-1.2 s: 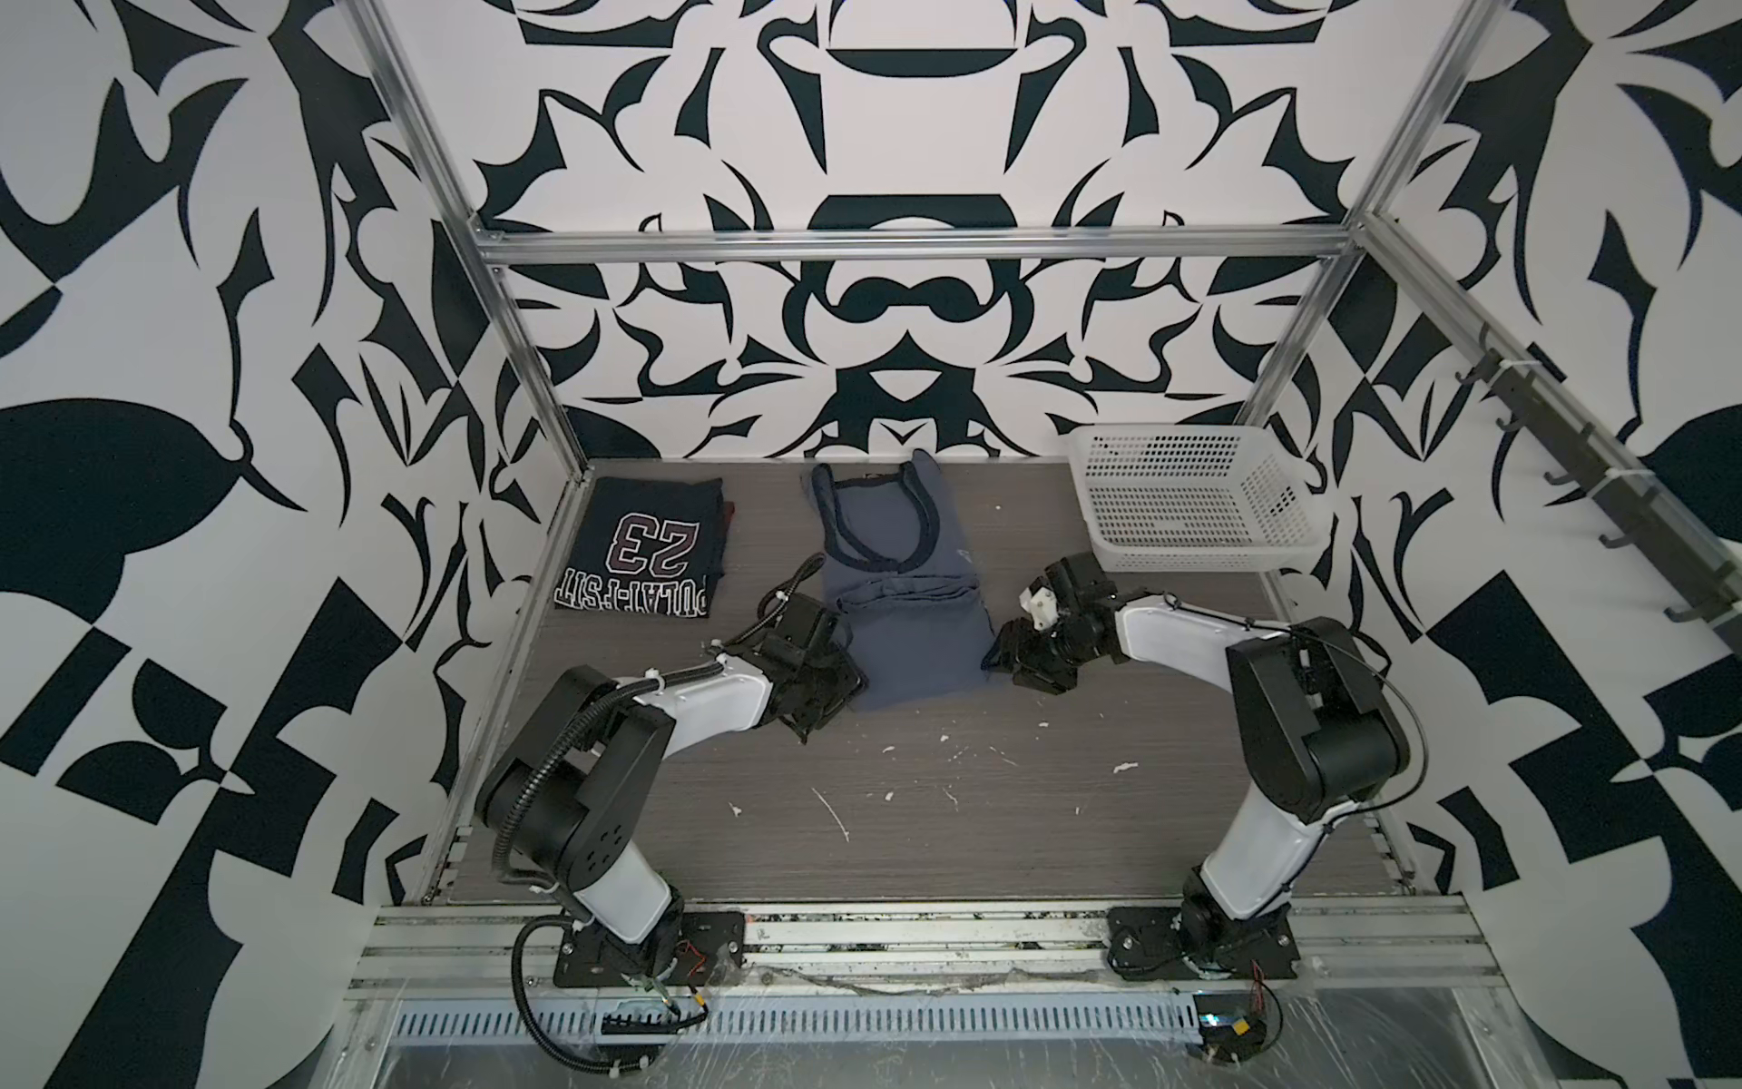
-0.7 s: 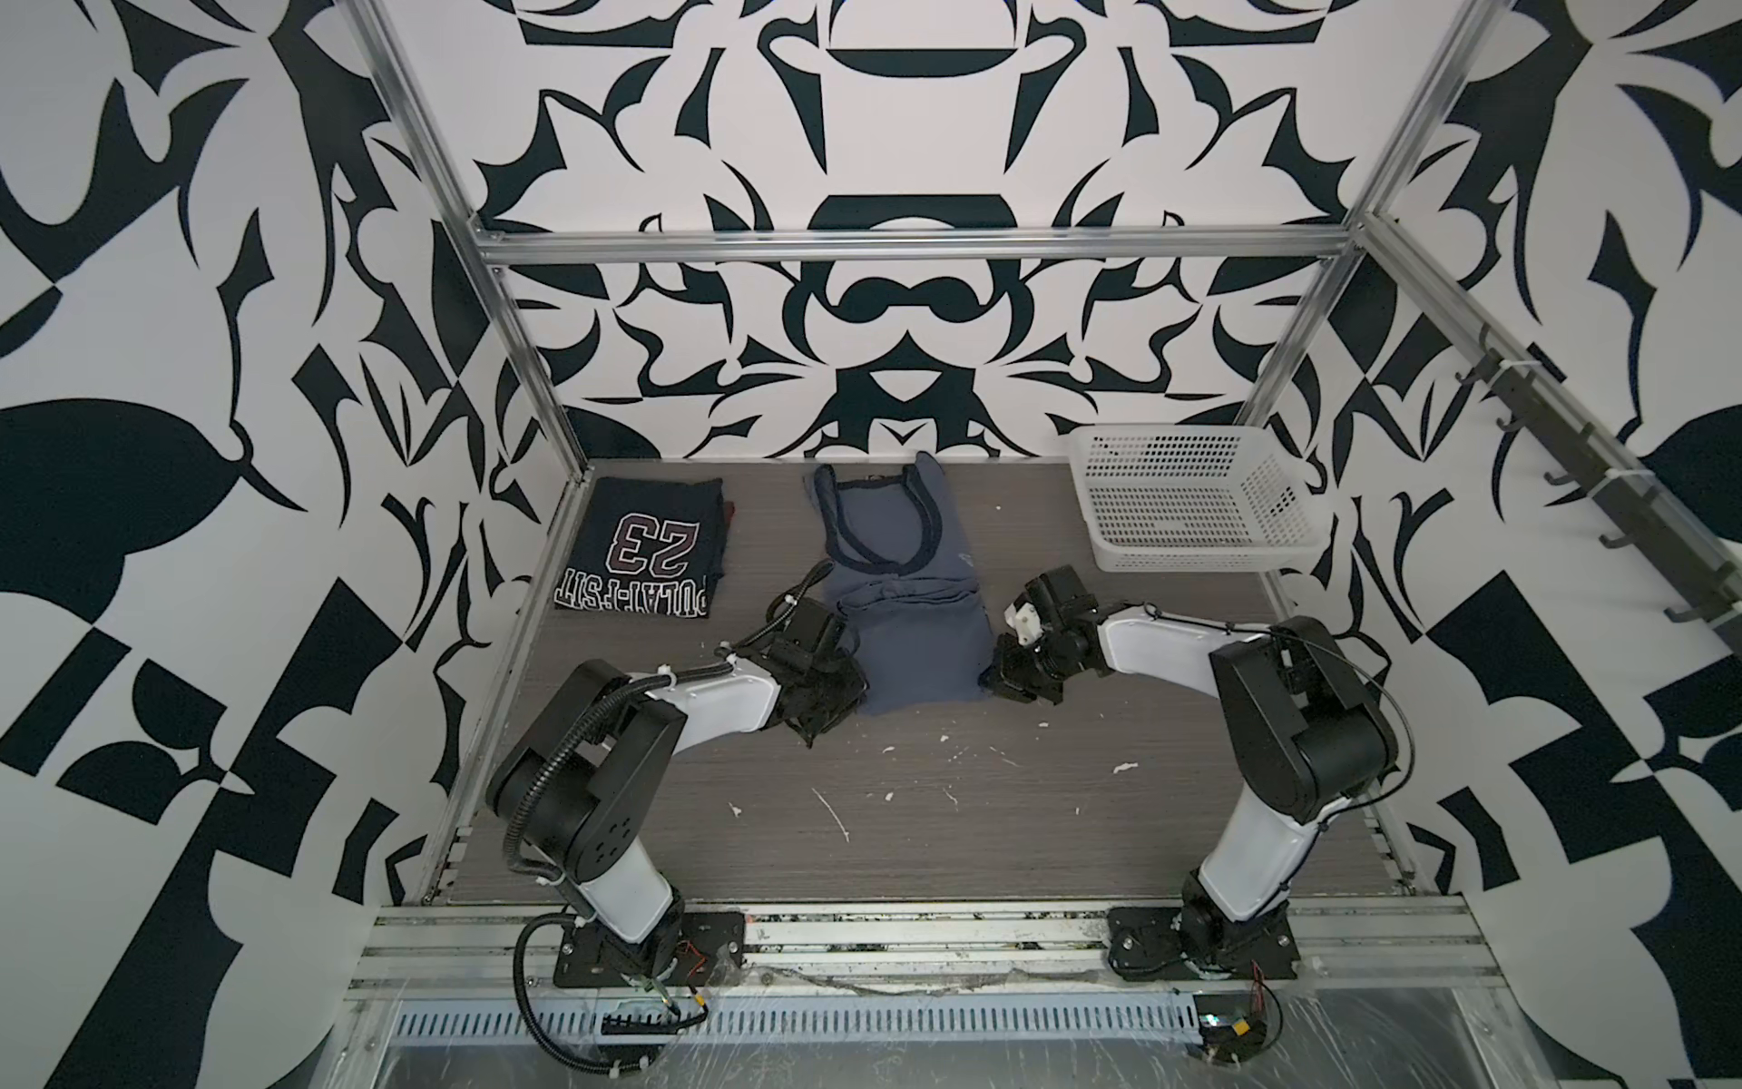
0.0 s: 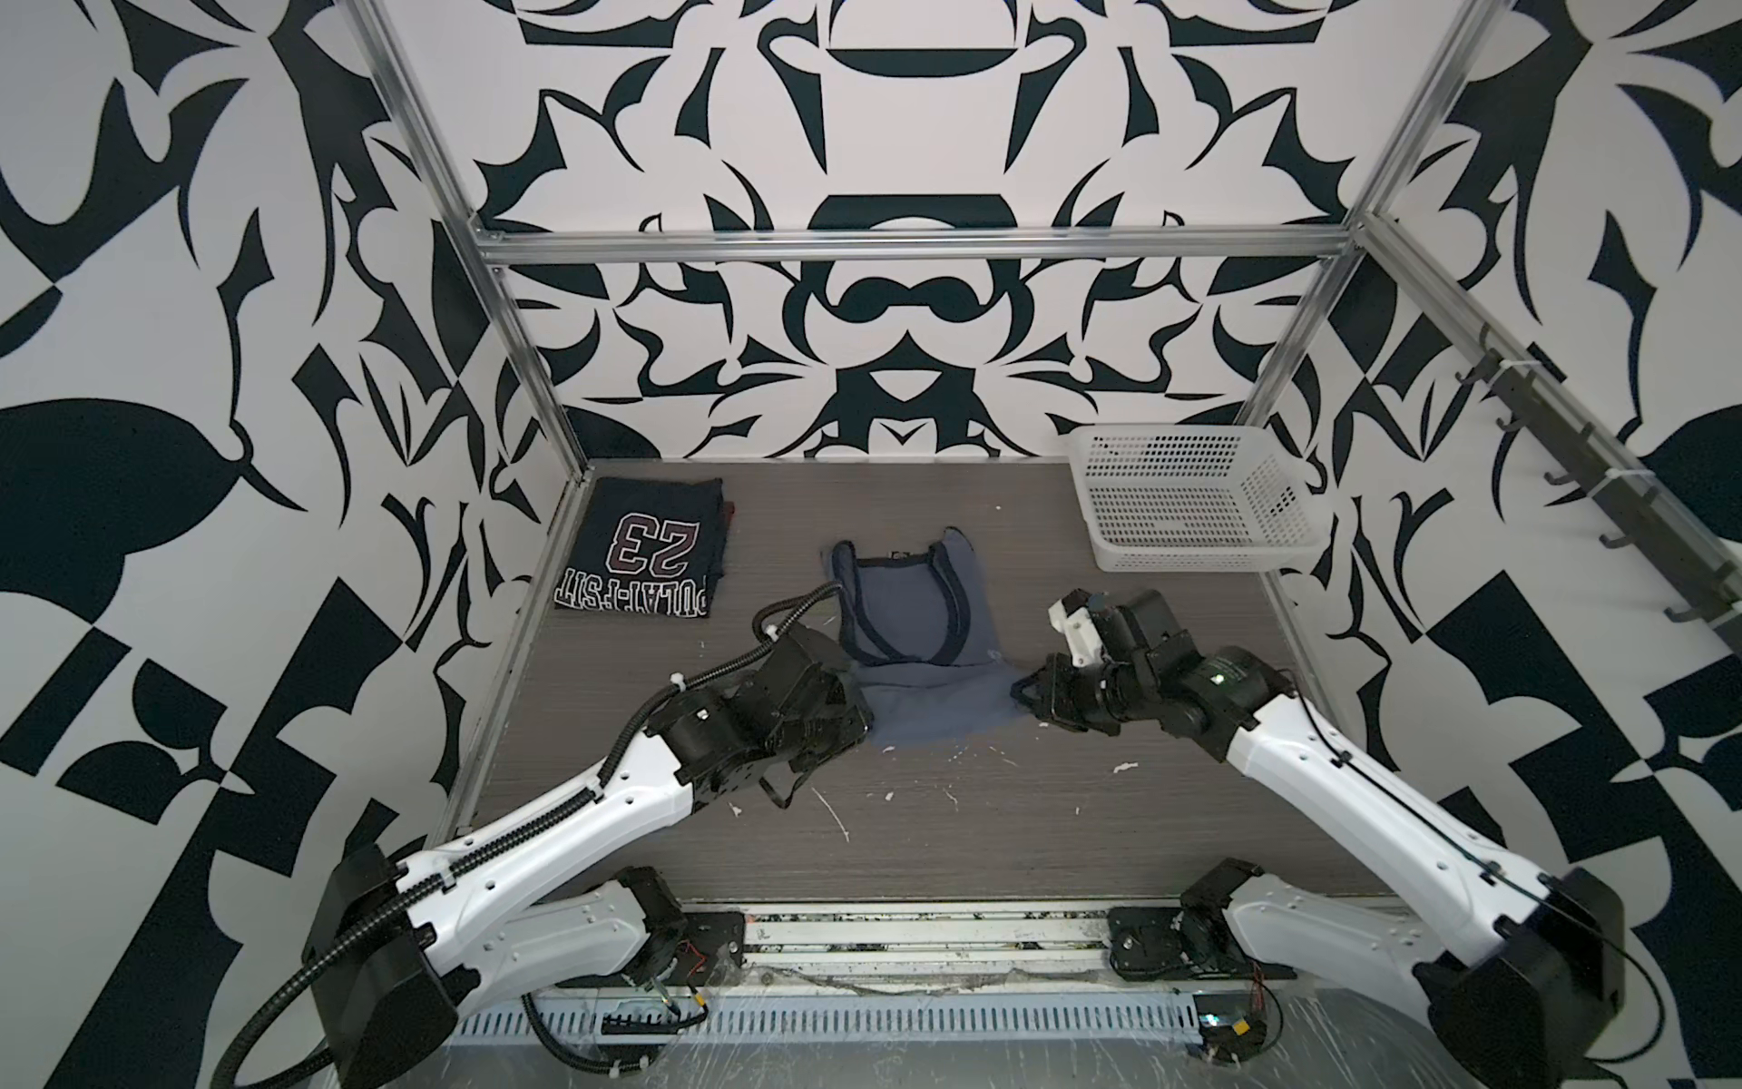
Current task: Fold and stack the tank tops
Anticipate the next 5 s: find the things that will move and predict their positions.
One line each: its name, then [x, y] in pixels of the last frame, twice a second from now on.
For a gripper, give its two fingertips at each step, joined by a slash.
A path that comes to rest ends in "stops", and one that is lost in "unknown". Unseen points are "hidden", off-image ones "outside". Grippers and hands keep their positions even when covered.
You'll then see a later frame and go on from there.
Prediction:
blue printed tank top: [920, 643] [920, 623] [918, 609] [915, 599] [915, 599] [910, 600] [871, 592] [794, 568] [725, 545] [656, 522] [635, 531]
left gripper: [863, 727]/[868, 716] [844, 619]/[850, 608] [826, 560]/[841, 538] [817, 560]/[840, 523] [830, 584]/[851, 552] [842, 594]/[856, 571] [819, 569]/[827, 558] [748, 535]/[757, 524] [673, 512]/[681, 501] [598, 489]/[606, 478] [585, 515]/[602, 488]
right gripper: [1018, 697]/[1013, 686] [993, 586]/[988, 576] [979, 535]/[962, 522] [975, 537]/[946, 515] [970, 565]/[950, 542] [954, 585]/[944, 566] [906, 579]/[900, 568] [839, 563]/[834, 552] [787, 555]/[781, 544] [734, 546]/[729, 535] [764, 547]/[756, 520]

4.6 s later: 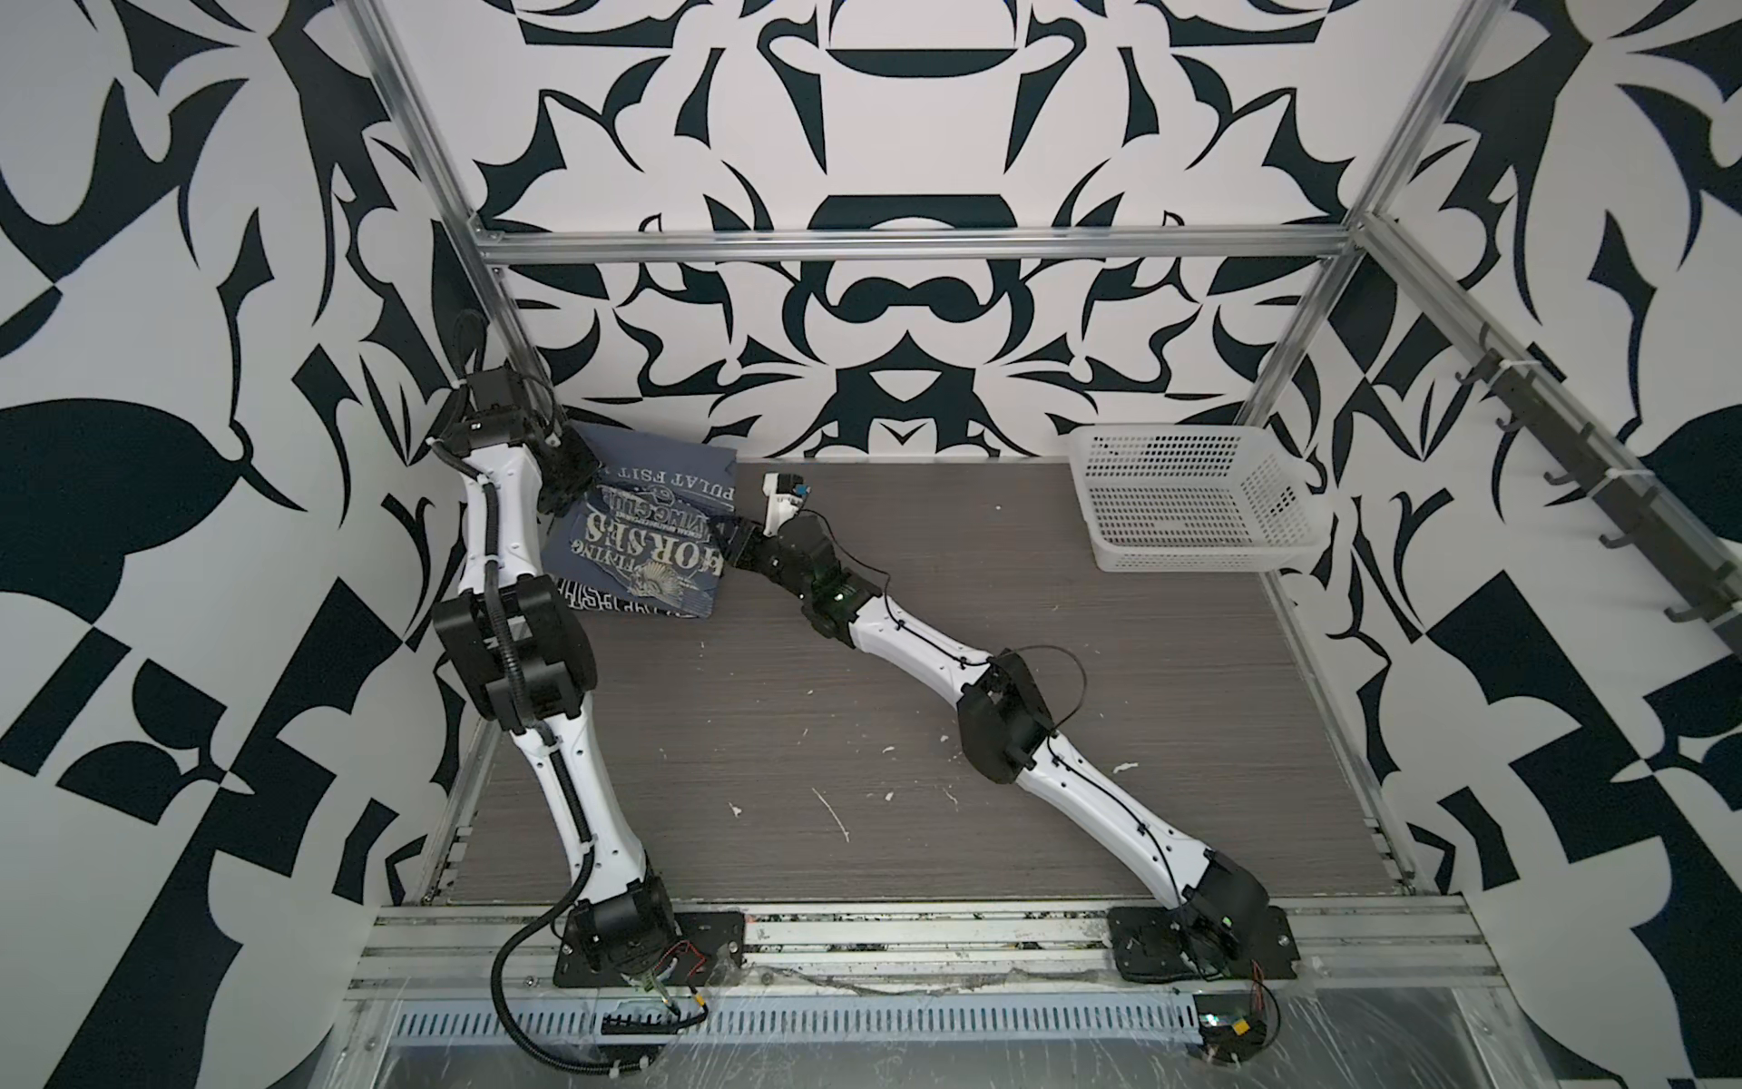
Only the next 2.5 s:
left gripper: [583, 485]/[591, 474] [582, 518]/[602, 488] [551, 505]/[577, 468] [650, 643]/[689, 632] [670, 652]/[704, 645] [678, 653]/[710, 648]
right gripper: [724, 544]/[719, 534] [777, 548]/[768, 517] [880, 567]/[859, 524] [1086, 656]/[1086, 618] [1078, 676]/[1076, 639] [1092, 675]/[1089, 640]

